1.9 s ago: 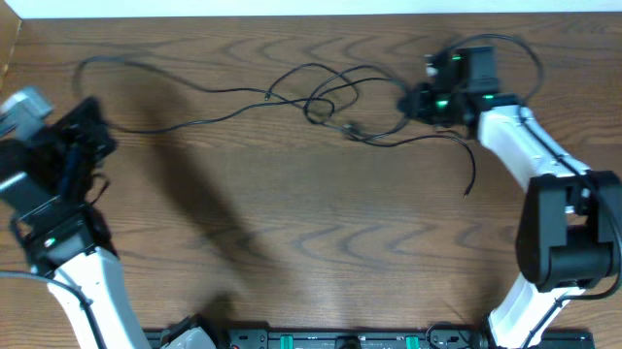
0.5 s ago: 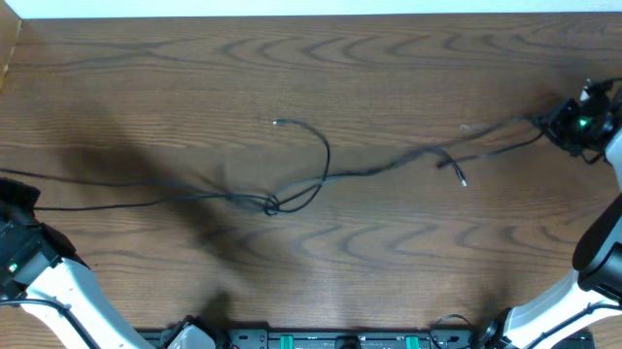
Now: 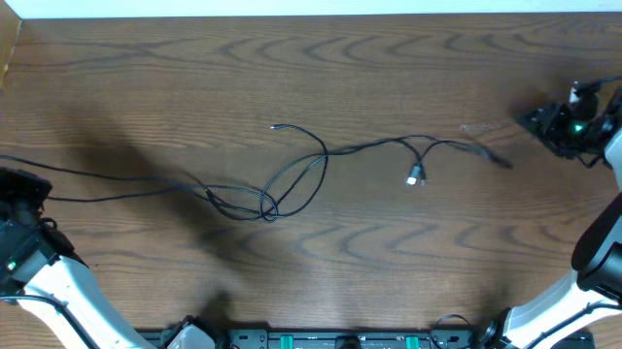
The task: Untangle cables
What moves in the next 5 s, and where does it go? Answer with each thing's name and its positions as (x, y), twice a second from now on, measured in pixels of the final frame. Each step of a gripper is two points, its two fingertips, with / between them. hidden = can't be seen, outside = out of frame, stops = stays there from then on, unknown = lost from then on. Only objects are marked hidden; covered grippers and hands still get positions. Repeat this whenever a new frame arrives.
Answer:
short black cable: (374, 155) (379, 165) (379, 165) (379, 165) (379, 165) (379, 165) (379, 165) (379, 165) (377, 165) (367, 167) (360, 169)
long black USB cable: (175, 187) (219, 173) (226, 173) (231, 173) (231, 173) (231, 173) (231, 173) (231, 173) (231, 173) (230, 175) (229, 177)
robot's left gripper: (1, 176)/(2, 174) (73, 151)/(75, 149) (106, 170)/(118, 156) (112, 177)/(138, 149) (157, 165)/(191, 150) (170, 171)/(203, 157) stops
robot's right gripper: (517, 116)/(533, 132) (435, 126)/(460, 131) (371, 146)/(396, 139) (326, 154)/(351, 143) (288, 162)/(321, 157) (273, 166)/(310, 167) (291, 165)/(322, 168) (302, 161)/(330, 165) (299, 159)/(328, 162) (298, 148)/(323, 163) (297, 160)/(312, 171)

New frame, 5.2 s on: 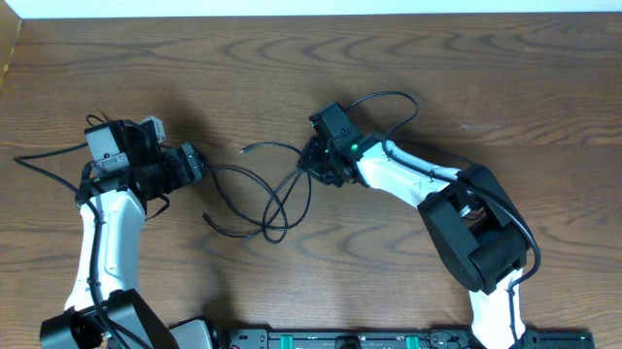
short black cable: (358, 169) (355, 168) (355, 157) (355, 126) (355, 126) (355, 127) (355, 129) (355, 131) (354, 126) (352, 119) (350, 113)
long black USB cable: (228, 177) (233, 181) (239, 178) (244, 173) (247, 175) (248, 176) (248, 176) (248, 176) (251, 176) (255, 176) (260, 176)
robot's right gripper: (303, 165)/(308, 169) (308, 167)/(308, 167) (305, 126)/(305, 126) (301, 86)/(311, 87) (311, 95)/(331, 95) (339, 129)/(386, 129) (370, 146)/(414, 130) (380, 165)/(385, 162) (375, 67)/(375, 67) outside outside

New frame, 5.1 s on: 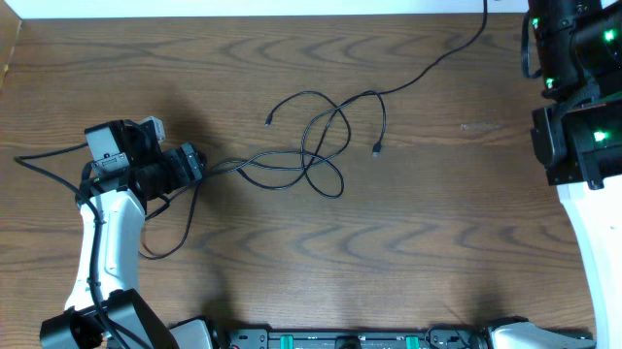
short black cable: (350, 111) (344, 110) (338, 109) (336, 109) (336, 109) (336, 109) (336, 109) (335, 109) (333, 110) (331, 111) (336, 103)
robot's left gripper: (170, 171)/(204, 158) (219, 149)/(249, 153) (300, 108)/(329, 139) (309, 87)/(339, 120) (351, 88)/(377, 127) (367, 90)/(389, 130) (373, 94)/(389, 123) (374, 98)/(378, 104) (368, 83)/(390, 120) (380, 99)/(382, 103) (365, 82)/(366, 83)

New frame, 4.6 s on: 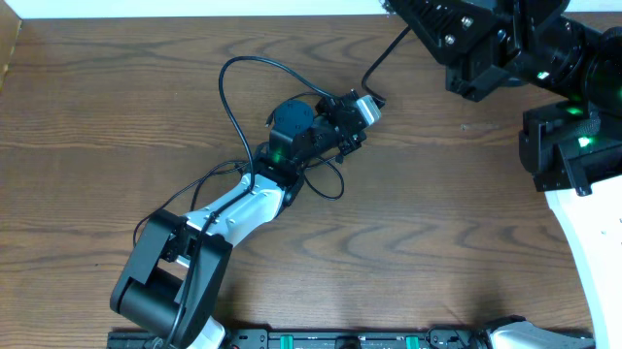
short black cable: (330, 111) (337, 101) (358, 121) (345, 114) (316, 111) (278, 121) (269, 131) (272, 136) (268, 111) (267, 90) (270, 85)
long black USB cable: (258, 176) (262, 174) (282, 173) (296, 176) (296, 178) (296, 179) (296, 179) (296, 179) (294, 175) (292, 166) (298, 150)
robot's left gripper: (381, 100)/(382, 102) (357, 75)/(358, 76) (340, 55)/(341, 58) (306, 50)/(308, 52) (272, 42)/(275, 45) (250, 39)/(253, 41) (228, 29)/(231, 31) (228, 30)/(231, 32) (228, 19)/(250, 36) (238, 21)/(262, 39) (244, 28)/(265, 44)
robot's right gripper: outside outside outside (403, 4)/(403, 4) (337, 49)/(337, 49) (281, 91)/(281, 91) (268, 108)/(270, 98) (252, 126)/(253, 116) (247, 103)/(247, 103) (297, 19)/(297, 19) outside

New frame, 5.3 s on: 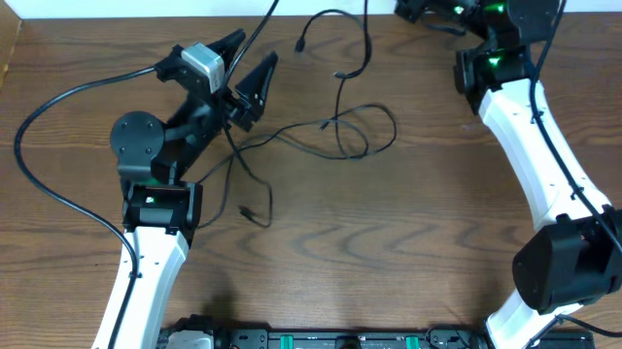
short black cable: (272, 82) (306, 82) (326, 80) (322, 76) (301, 73) (293, 71) (288, 68) (287, 70) (296, 53) (340, 44) (374, 61)
long black USB cable: (301, 141) (316, 134) (316, 134) (316, 134) (314, 131) (310, 131) (307, 131) (301, 139) (292, 143) (277, 163) (276, 164)
robot's left gripper: (245, 37)/(275, 57) (214, 62)/(264, 79) (204, 66)/(255, 80) (285, 95)/(316, 134) (332, 86)/(359, 130) (323, 62)/(358, 102) (335, 70)/(360, 97) (338, 88)/(340, 89) (302, 124)/(303, 125) (290, 146)/(291, 147) (284, 152)/(285, 153)

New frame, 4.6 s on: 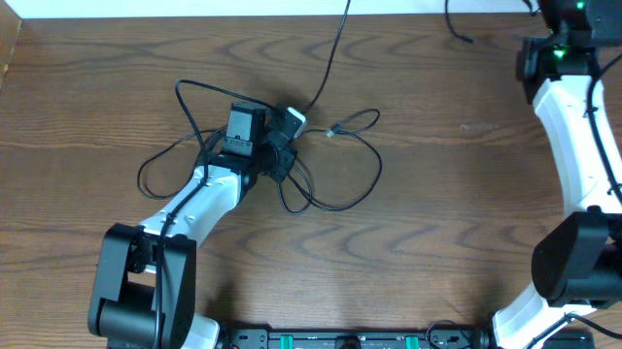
short black cable: (340, 39) (379, 64) (418, 90) (452, 111) (452, 111) (452, 111) (452, 111) (452, 111) (450, 110) (450, 104) (470, 83)
robot's left gripper: (289, 147)/(290, 148) (283, 152)/(284, 153) (282, 152)/(283, 152) (282, 149)/(283, 150) (282, 149)/(283, 150) (282, 149)/(283, 150) (282, 149)/(283, 150) (283, 147)/(284, 148) (290, 148)/(291, 149) (284, 145)/(298, 155) (287, 149)/(301, 159)
robot's right gripper: outside outside outside outside/(615, 2) (463, 37)/(485, 73) (364, 80)/(395, 107) (347, 112)/(372, 134) (341, 123)/(355, 134) (338, 130)/(338, 130) (335, 94)/(335, 94) (392, 45)/(392, 45)

